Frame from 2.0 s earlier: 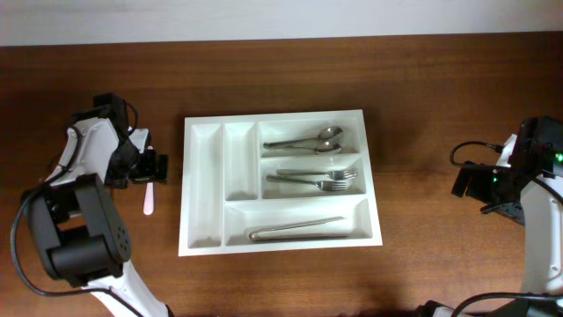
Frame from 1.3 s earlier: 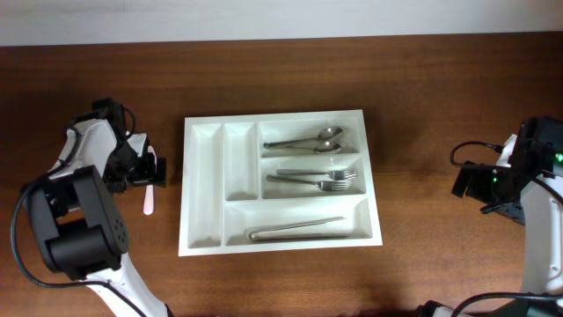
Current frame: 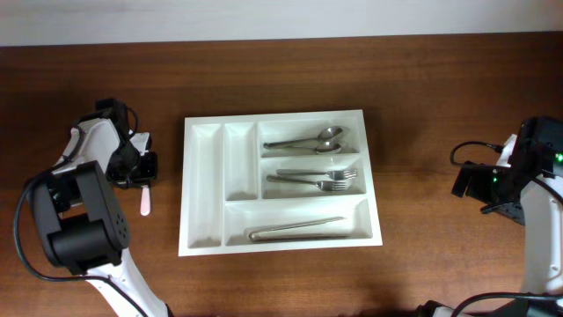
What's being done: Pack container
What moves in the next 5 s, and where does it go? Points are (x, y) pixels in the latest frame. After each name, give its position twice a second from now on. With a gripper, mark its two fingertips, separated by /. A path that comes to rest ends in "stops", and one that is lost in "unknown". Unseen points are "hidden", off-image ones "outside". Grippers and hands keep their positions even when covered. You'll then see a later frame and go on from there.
pink plastic knife: (146, 181) (141, 154) (183, 141) (225, 143) (233, 146) (240, 151) (250, 163) (248, 166) stops
robot's left gripper: (145, 186)/(149, 185) (136, 164)/(139, 163) (183, 142)/(186, 141) (231, 149)/(234, 148) (233, 151)/(236, 150) (237, 156)/(240, 155) (251, 167)/(257, 166) (246, 165)/(252, 164) (239, 163)/(251, 162) (178, 163)/(205, 159) (120, 168)/(149, 162)

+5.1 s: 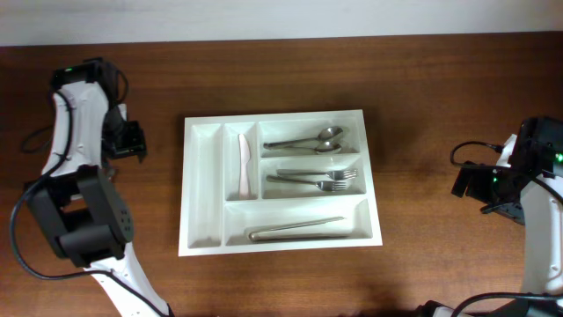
small metal teaspoon: (108, 191) (108, 191) (108, 191) (108, 191) (108, 191) (108, 191) (110, 191) (113, 191) (109, 164) (150, 137) (193, 158)
robot's left gripper: (111, 167)/(140, 160) (85, 174)/(115, 167) (78, 190)/(107, 182) (96, 201)/(123, 194) (98, 192)/(124, 186) (98, 192)/(124, 186) (106, 191)/(117, 189) (113, 191)/(113, 191) (113, 175)/(113, 175) (155, 128)/(155, 128) (200, 157)/(200, 157)

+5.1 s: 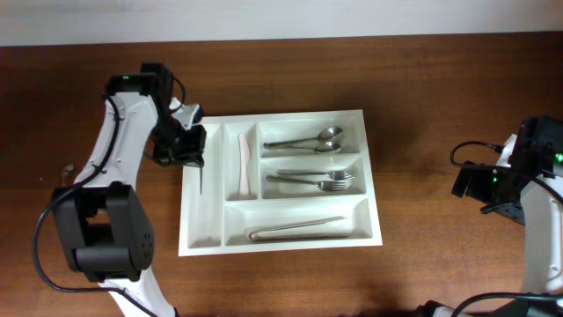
small metal teaspoon: (201, 165) (208, 189) stops
robot's left gripper: (204, 163)/(204, 163) (206, 178)/(212, 177) (137, 143)/(180, 138) (35, 181)/(81, 161) (22, 194)/(64, 173) (17, 180)/(61, 167) (32, 188)/(75, 176) (36, 187)/(78, 175) (38, 186)/(79, 175) (48, 192)/(87, 180) (51, 192)/(90, 181)

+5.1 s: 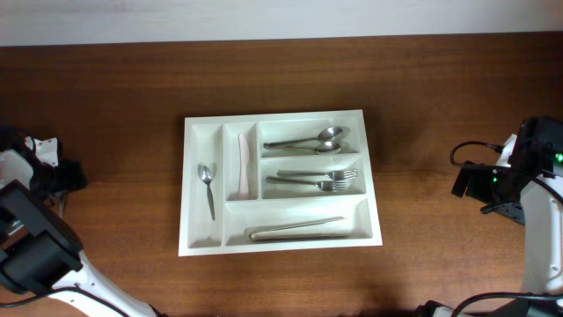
small round-bowled metal spoon: (64, 188) (65, 188) (71, 186) (63, 158) (85, 126) (152, 127) (187, 149) (202, 178) stops
robot's left gripper: (55, 191)/(86, 181) (64, 186)/(77, 182) (71, 183)/(71, 183) (79, 169)/(79, 169) (79, 108)/(79, 108) (166, 118)/(166, 118) (197, 150)/(197, 150) (196, 171)/(207, 169) (174, 143)/(205, 138) (125, 109)/(181, 109) (56, 246)/(137, 251)

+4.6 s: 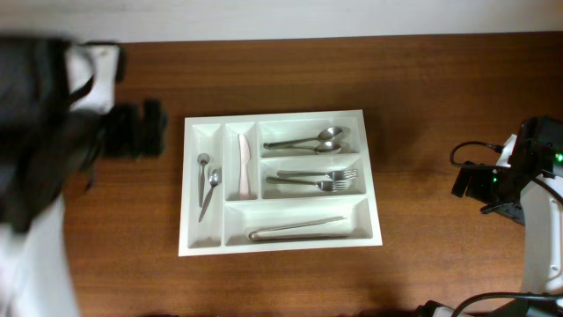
robot's left gripper: (107, 116)/(169, 117) (59, 276)/(139, 282) (79, 296)/(151, 302) (73, 281)/(146, 289) (97, 187)/(157, 179) (93, 194)/(149, 182) (103, 203)/(155, 191) (123, 198)/(175, 194) (133, 199)/(182, 197) stops

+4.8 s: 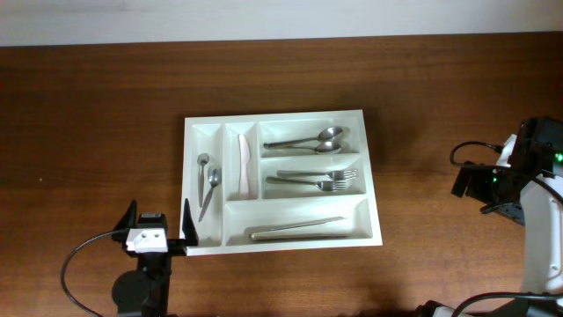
robot's right gripper: (457, 190)/(502, 210) (457, 190)/(502, 210) (457, 190)/(502, 210) (460, 188)/(506, 208) (443, 184)/(499, 193) (457, 211)/(519, 219) (451, 211)/(514, 212) (417, 187)/(473, 179) (396, 190)/(444, 183) (386, 196)/(430, 189) (386, 196)/(431, 189)

